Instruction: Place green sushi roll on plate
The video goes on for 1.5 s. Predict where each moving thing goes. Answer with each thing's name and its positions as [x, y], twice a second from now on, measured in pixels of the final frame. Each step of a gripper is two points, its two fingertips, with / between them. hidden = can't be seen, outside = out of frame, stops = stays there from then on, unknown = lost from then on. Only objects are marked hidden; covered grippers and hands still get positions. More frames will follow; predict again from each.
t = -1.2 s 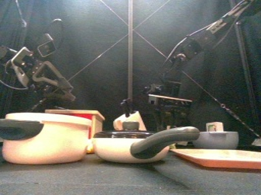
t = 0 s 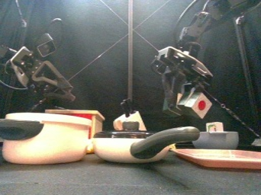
green sushi roll: [194, 104] [216, 110] [237, 129] [237, 140]
right gripper: [171, 114]/[188, 108] [192, 121]/[212, 116] [208, 139]/[232, 136] [206, 148]/[232, 146]

